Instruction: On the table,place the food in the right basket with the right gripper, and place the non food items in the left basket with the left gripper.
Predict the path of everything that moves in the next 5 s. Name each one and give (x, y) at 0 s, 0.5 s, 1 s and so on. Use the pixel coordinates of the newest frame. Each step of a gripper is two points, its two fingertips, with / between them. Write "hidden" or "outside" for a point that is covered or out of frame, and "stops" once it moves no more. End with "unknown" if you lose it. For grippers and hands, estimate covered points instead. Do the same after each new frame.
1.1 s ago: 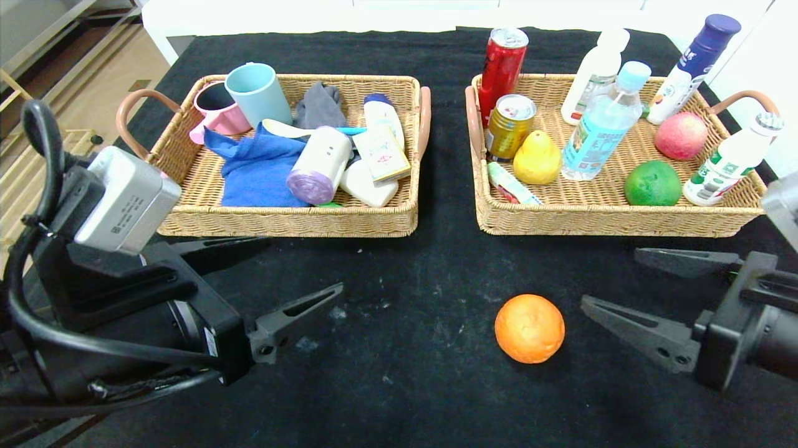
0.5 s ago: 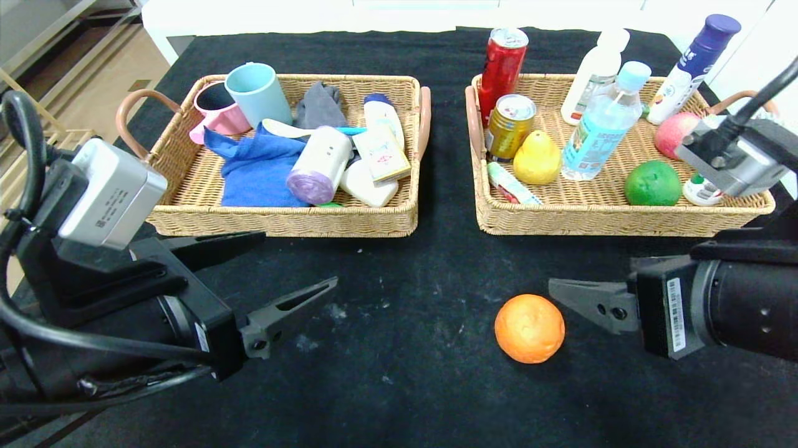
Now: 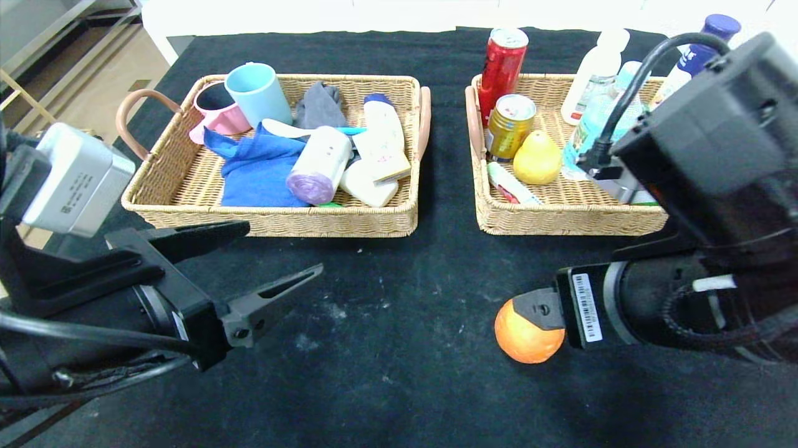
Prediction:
orange: (530, 329) (530, 329) (530, 329) (530, 329) (530, 329) (530, 329) (531, 328) (554, 310) (617, 260) (674, 212) (701, 170)
left gripper: (323, 266)/(249, 225) (311, 257)/(236, 217) (305, 253)/(229, 213) (301, 251)/(225, 211) (300, 250)/(224, 210) (299, 251)/(223, 210) (300, 252)/(224, 211) (301, 254)/(225, 212) stops
right gripper: (512, 305)/(605, 289) (491, 323)/(582, 313) (485, 326)/(576, 321) (481, 331)/(575, 327) (489, 332)/(569, 329) (496, 332)/(564, 329) (497, 331)/(565, 328) (517, 315)/(588, 309) (572, 272)/(649, 258) (622, 229)/(702, 208) (650, 185)/(719, 168)

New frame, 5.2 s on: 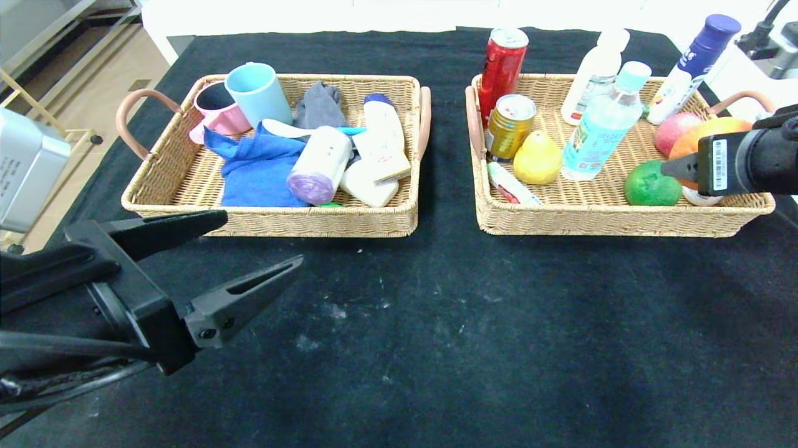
orange: (712, 153) (700, 139) (692, 127) (665, 131) (654, 147) (676, 157) stops
left gripper: (303, 258)/(228, 215) (304, 259)/(230, 217) (306, 261)/(231, 219) (308, 263)/(233, 221) (307, 263)/(233, 221) (305, 261)/(230, 220) (265, 287)/(183, 248) (143, 352)/(64, 315) outside outside outside
right gripper: (661, 168)/(726, 152) (651, 149)/(717, 142) (644, 134)/(712, 133) (642, 134)/(715, 134) (635, 142)/(715, 141) (634, 152)/(714, 144) (674, 192)/(751, 171) (724, 233)/(797, 207) outside outside outside

